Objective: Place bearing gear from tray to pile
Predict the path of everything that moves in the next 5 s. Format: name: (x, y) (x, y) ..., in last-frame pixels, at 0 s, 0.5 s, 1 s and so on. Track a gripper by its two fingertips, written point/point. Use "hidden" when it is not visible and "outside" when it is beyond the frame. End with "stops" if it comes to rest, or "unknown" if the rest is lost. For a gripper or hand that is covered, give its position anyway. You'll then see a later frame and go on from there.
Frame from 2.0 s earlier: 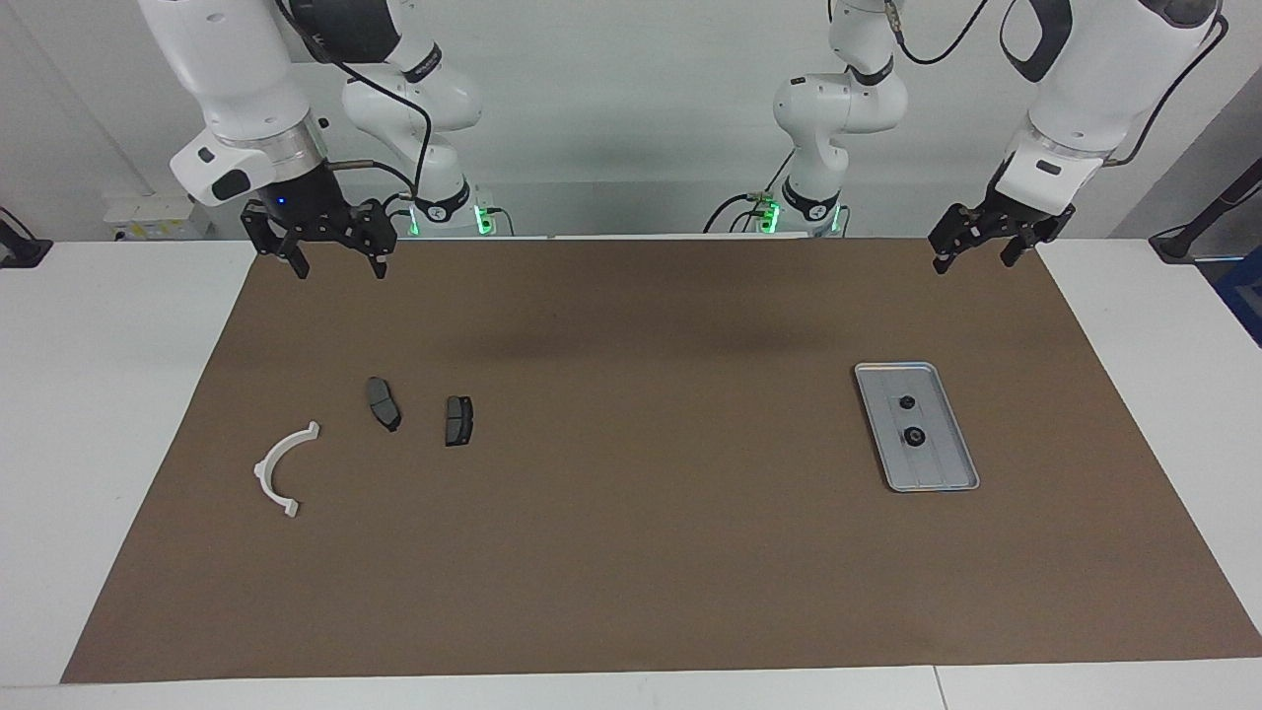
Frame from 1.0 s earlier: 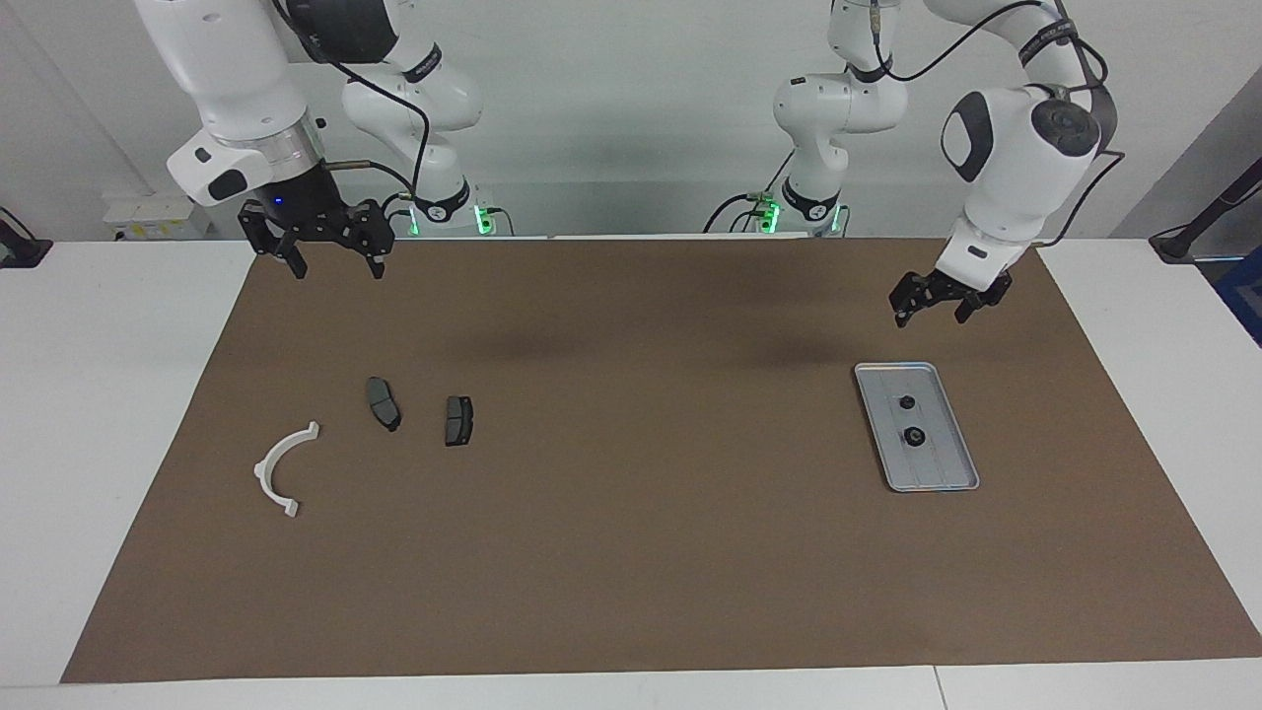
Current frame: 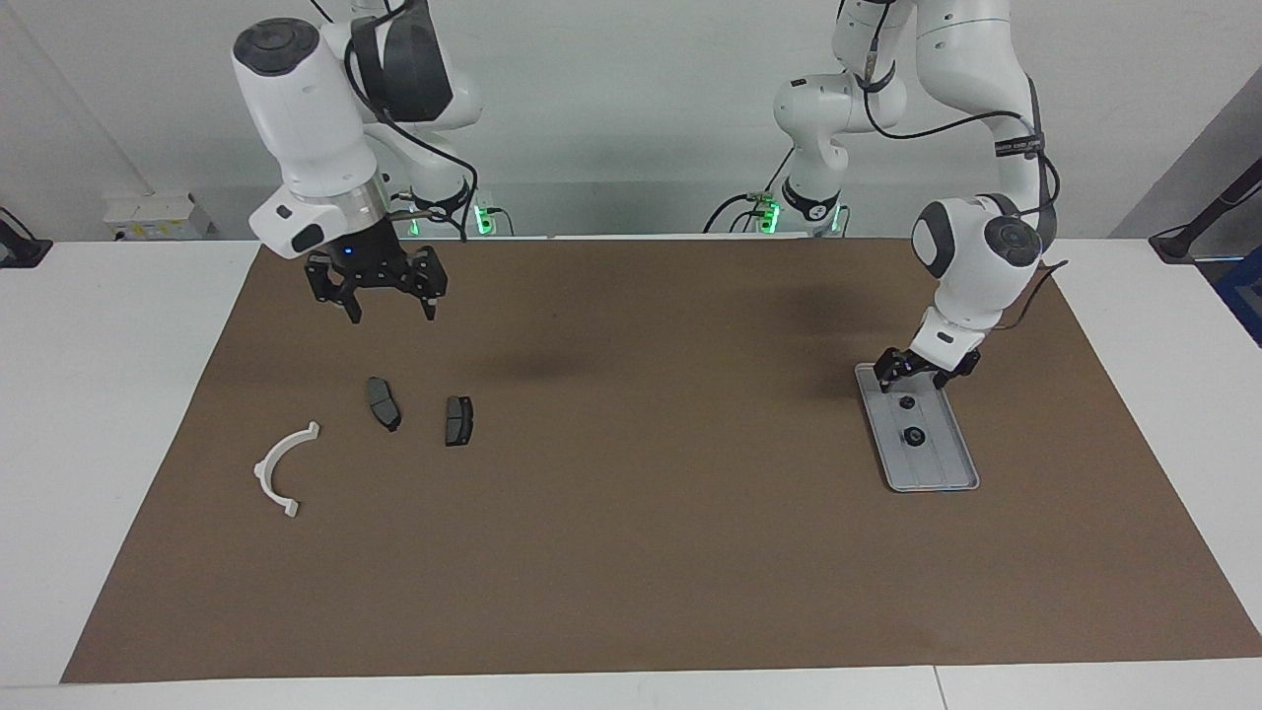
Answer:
small black bearing gear: (907, 402) (907, 402) (905, 402) (881, 397) (772, 384) (702, 389) (689, 392) stops
robot's left gripper: (888, 391)/(937, 386) (886, 403)/(932, 399) (893, 405)/(919, 403) (901, 398)/(913, 396) (741, 381)/(753, 375) (682, 393)/(693, 387) (684, 398)/(694, 392) (711, 402)/(752, 381) (937, 326)/(994, 319) (941, 404)/(995, 399) (921, 427)/(972, 422)
robot's right gripper: (358, 317)/(426, 315) (429, 374)/(490, 376) (441, 393)/(501, 397) (440, 393)/(500, 397) (439, 393)/(499, 397) (439, 394)/(498, 398) (439, 393)/(498, 397) (441, 392)/(500, 398) (562, 359)/(615, 374) (643, 350)/(691, 369) (657, 378)/(703, 399)

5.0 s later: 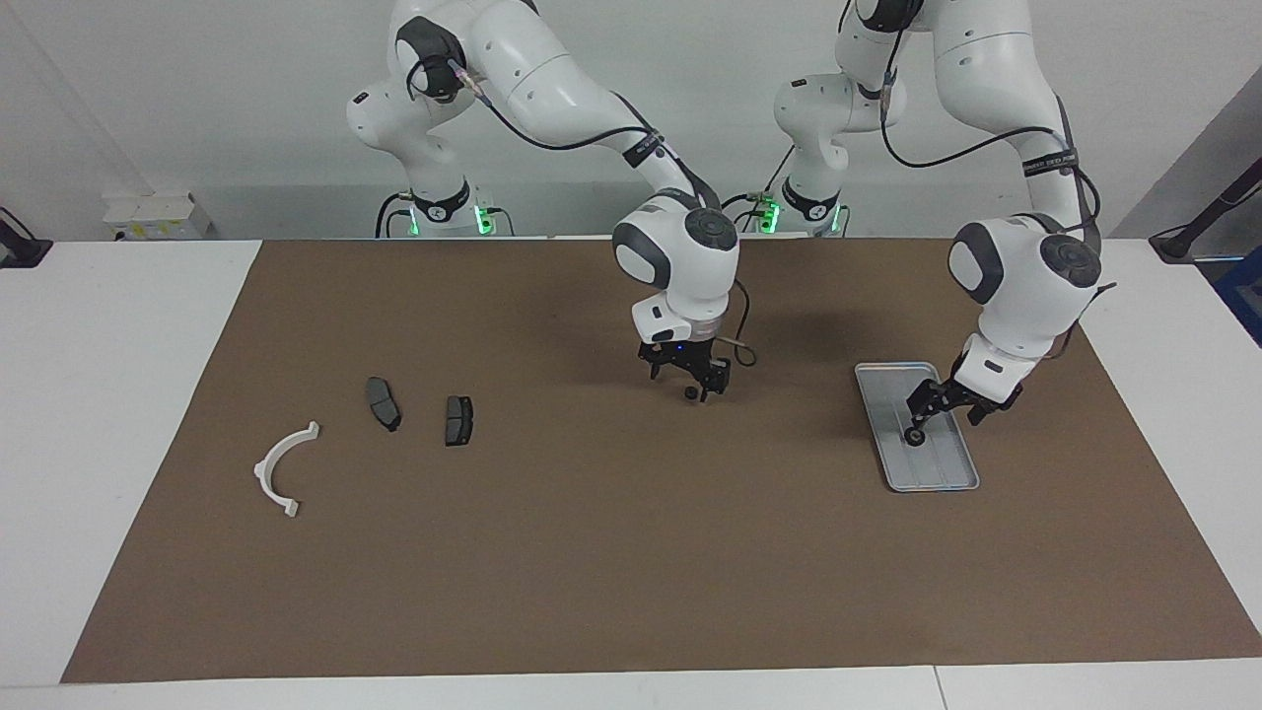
small black bearing gear: (690, 392) (690, 392) (688, 393) (676, 394) (552, 411) (381, 450) (354, 503) (365, 525) stops
large black bearing gear: (915, 436) (915, 436) (915, 436) (915, 436) (909, 411) (775, 372) (682, 375) (679, 399) (676, 407) stops
robot's left gripper: (920, 427)/(971, 422) (904, 433)/(953, 428) (892, 435)/(938, 432) (904, 438)/(923, 437) (945, 406)/(965, 403) (745, 368)/(763, 360) (680, 384)/(697, 376) (675, 406)/(690, 398) (670, 414)/(685, 406) (666, 419)/(682, 411) (658, 424)/(700, 402)
robot's right gripper: (658, 378)/(703, 399) (665, 379)/(708, 398) (678, 389)/(694, 396) (673, 391)/(685, 397) (541, 400)/(556, 403) (353, 455)/(370, 453) (350, 510)/(365, 507) (356, 525)/(371, 522) (338, 512)/(395, 502) (364, 439)/(431, 430) (393, 409)/(461, 404)

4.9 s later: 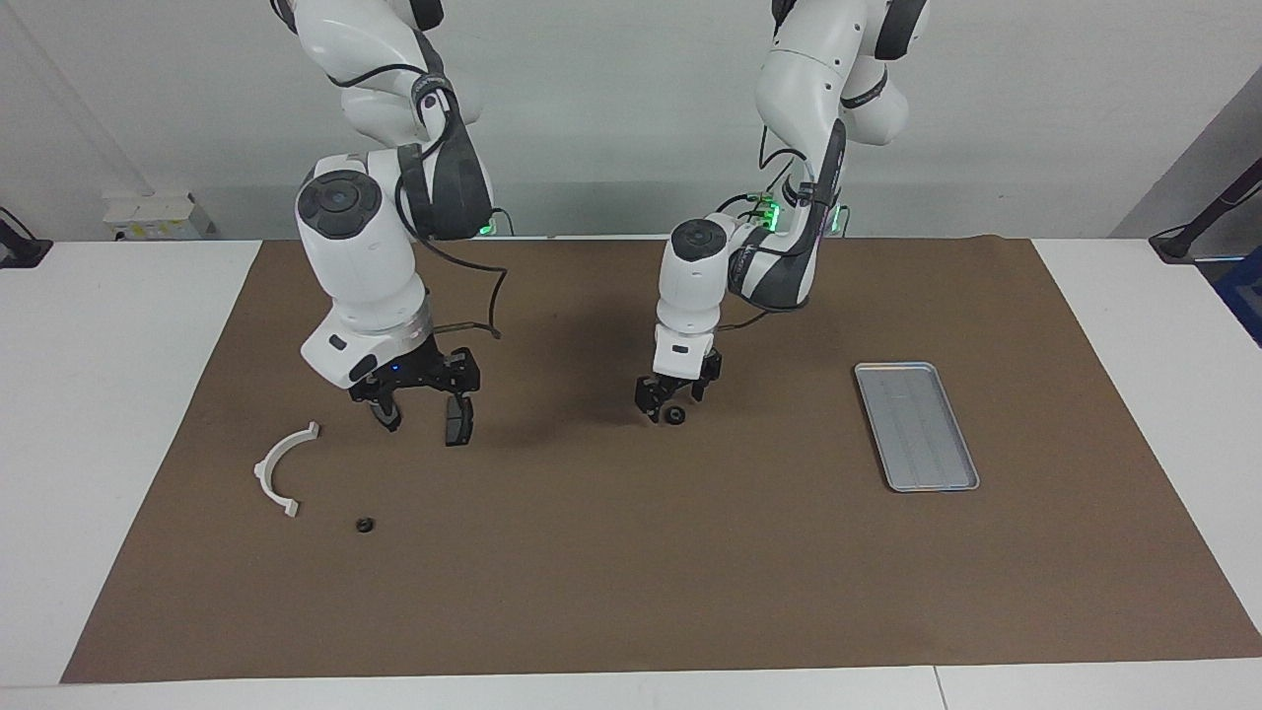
large black bearing gear: (674, 414) (674, 414) (674, 414) (674, 414) (674, 414) (674, 414) (672, 414) (646, 413) (511, 428) (392, 495) (410, 531)
robot's left gripper: (655, 422)/(694, 403) (747, 419)/(795, 394) (928, 403)/(985, 388) (972, 311)/(1033, 302) (982, 270)/(1041, 261) (986, 257)/(1046, 247) (986, 247)/(1047, 239) (981, 246)/(1042, 237) (969, 247)/(1031, 240) (959, 246)/(1022, 241) (954, 246)/(1018, 241)
robot's right gripper: (391, 410)/(459, 404) (455, 389)/(520, 394) (593, 352)/(648, 369) (647, 371)/(695, 392) (648, 395)/(694, 415) (648, 398)/(694, 419) (658, 407)/(686, 419) (643, 408)/(661, 418) (494, 421)/(519, 425) (379, 492)/(404, 490) (399, 529)/(423, 526)

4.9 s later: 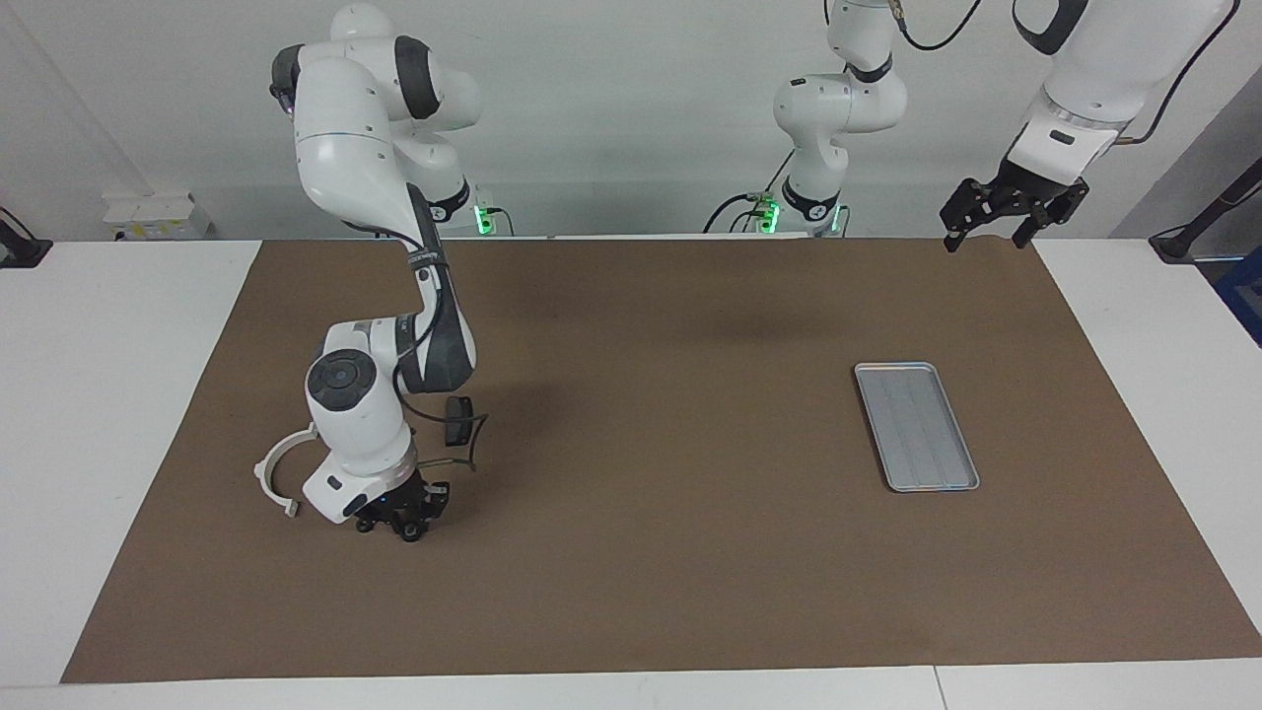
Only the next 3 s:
robot's right gripper: (399, 528)/(422, 526) (388, 526)/(434, 523) (347, 506)/(413, 503) (304, 373)/(377, 374) (290, 207)/(365, 208) (300, 212)/(374, 213) unknown

